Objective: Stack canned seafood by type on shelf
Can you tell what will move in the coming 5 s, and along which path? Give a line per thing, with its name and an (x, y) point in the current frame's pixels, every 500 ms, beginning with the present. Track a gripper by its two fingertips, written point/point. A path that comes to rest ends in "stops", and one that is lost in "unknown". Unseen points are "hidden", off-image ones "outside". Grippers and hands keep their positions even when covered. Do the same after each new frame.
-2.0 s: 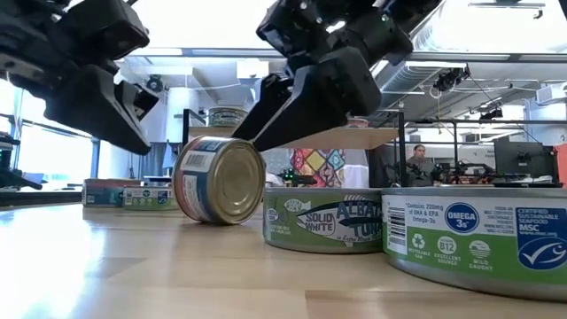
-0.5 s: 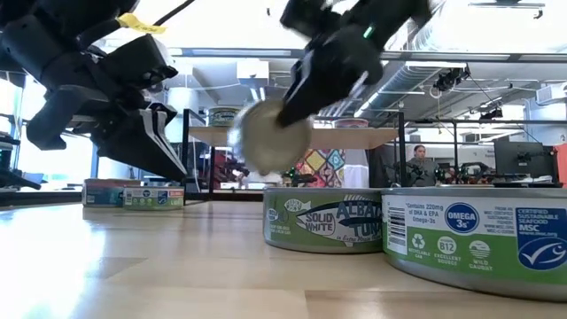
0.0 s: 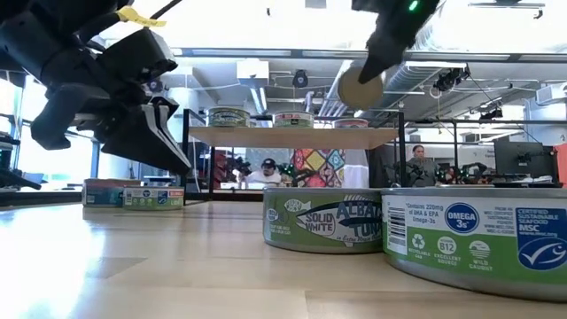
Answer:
blue and orange seafood can: (360, 87) (353, 119) stops
robot's left gripper: (188, 172)/(188, 172) (189, 171)/(189, 171) (189, 172)/(189, 172) (189, 172)/(189, 172) (189, 172)/(189, 172) (188, 172)/(188, 172) (189, 171)/(189, 171) (189, 171)/(189, 171) (211, 141)/(211, 141) (225, 133)/(225, 133) (231, 146)/(231, 146)
robot's right gripper: (361, 81)/(365, 73) (354, 116)/(357, 100) (347, 106)/(353, 93) (355, 104)/(360, 98) (343, 98)/(346, 96) (343, 123)/(344, 123) (343, 120)/(343, 120) (319, 75)/(319, 75) (326, 31)/(326, 31) (344, 40)/(344, 40) (340, 87)/(339, 93)

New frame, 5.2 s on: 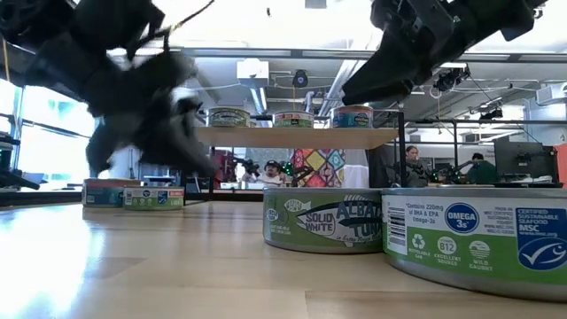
green Bumble Bee tuna can: (153, 198) (151, 198) (151, 198) (151, 198) (189, 202) (201, 208) (207, 210) (208, 210) (230, 207) (245, 206) (241, 206)
robot's left gripper: (218, 172)/(216, 175) (153, 183)/(149, 195) (161, 193)/(157, 199) (158, 169)/(159, 170) (180, 186)/(180, 186) (185, 116)/(185, 116) (238, 179)/(238, 179) (244, 138)/(244, 138) (241, 186)/(241, 186) (228, 181)/(228, 181) (204, 189)/(204, 189)
robot's right gripper: (343, 92)/(343, 102) (340, 100)/(340, 105) (341, 98)/(341, 105) (342, 100)/(342, 106) (350, 93)/(345, 101) (327, 121)/(319, 127) (305, 148)/(296, 150) (299, 150)/(293, 152) (292, 141)/(286, 143) (272, 177)/(261, 163) (252, 206)/(244, 196)

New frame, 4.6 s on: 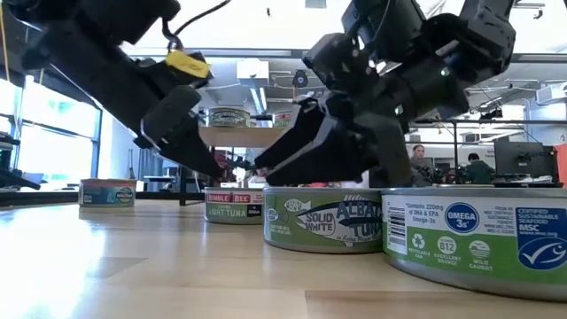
green Bumble Bee tuna can: (245, 206) (240, 206) (245, 205) (255, 196) (260, 191) (262, 190) (262, 187) (260, 183) (258, 180) stops
robot's left gripper: (220, 176)/(220, 176) (200, 191)/(200, 191) (191, 174)/(191, 174) (202, 162)/(201, 163) (244, 170)/(236, 201) (244, 175)/(237, 208) (242, 178)/(235, 212) (233, 189)/(233, 213) (230, 188)/(231, 201) (243, 179)/(245, 187) (244, 177)/(246, 186)
robot's right gripper: (267, 182)/(257, 166) (254, 209)/(248, 201) (257, 193)/(257, 193) (258, 171)/(258, 171) (256, 169)/(256, 169) (256, 168)/(256, 168) (254, 155)/(254, 155) (249, 149)/(249, 149) (256, 125)/(253, 127) (272, 144)/(250, 129) (255, 159)/(245, 138)

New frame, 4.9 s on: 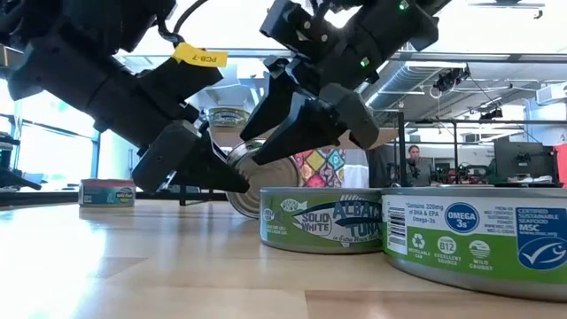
green Bumble Bee tuna can: (261, 179) (262, 178) (276, 132) (295, 73) (295, 92) (296, 108) (295, 110) stops
robot's left gripper: (243, 177)/(245, 186) (243, 178)/(245, 187) (238, 168)/(243, 177) (220, 158)/(224, 165) (222, 159)/(227, 166) (222, 159)/(226, 167) (222, 159)/(226, 167) (222, 159)/(226, 167) (222, 159)/(226, 167) (220, 159)/(224, 167) (151, 136)/(160, 137)
robot's right gripper: (257, 162)/(245, 141) (266, 169)/(255, 153) (285, 156)/(280, 148) (295, 37)/(297, 31) (297, 103)/(298, 96) (297, 111)/(299, 98) (298, 110)/(298, 95) (295, 102)/(295, 89) (279, 74)/(280, 71) (291, 88)/(284, 94) (305, 108)/(298, 111)

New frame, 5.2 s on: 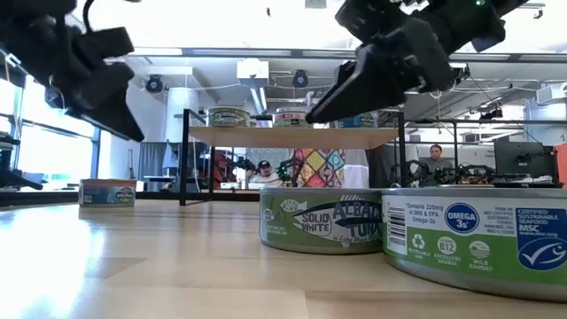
robot's left gripper: (131, 136)/(141, 139) (126, 161)/(134, 163) (158, 119)/(166, 119) (127, 156)/(137, 155) (123, 160)/(134, 160) (121, 163)/(131, 163) (134, 157)/(144, 155) (153, 143)/(161, 139) (231, 123)/(233, 122) (310, 172)/(319, 184) (319, 172)/(314, 202)
robot's right gripper: (317, 119)/(307, 120) (422, 121)/(389, 134) (444, 157)/(412, 161) (533, 148)/(505, 153) (541, 148)/(513, 151) outside outside (379, 139)/(379, 139) (396, 175)/(387, 171) (398, 193)/(385, 189) (370, 227)/(354, 220)

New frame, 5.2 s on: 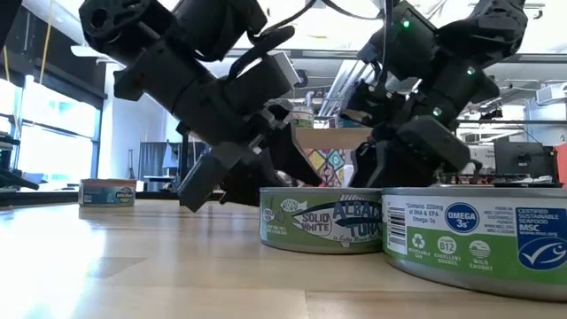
olive green tuna can: hidden hidden hidden hidden hidden (267, 72) (245, 68) (242, 105) (242, 114) stops
robot's left gripper: (319, 185)/(308, 214) (313, 216)/(308, 229) (318, 208)/(318, 209) (314, 184)/(314, 184) (311, 155)/(311, 155) (269, 39)/(269, 39) (252, 49)/(252, 49) (247, 96)/(247, 96) (245, 109)/(245, 109) (244, 98)/(244, 98) (246, 91)/(246, 91)
robot's right gripper: (355, 219)/(341, 214) (352, 210)/(341, 208) (375, 139)/(366, 146) (408, 113)/(399, 119) (412, 114)/(401, 119) (410, 115)/(400, 119) stops

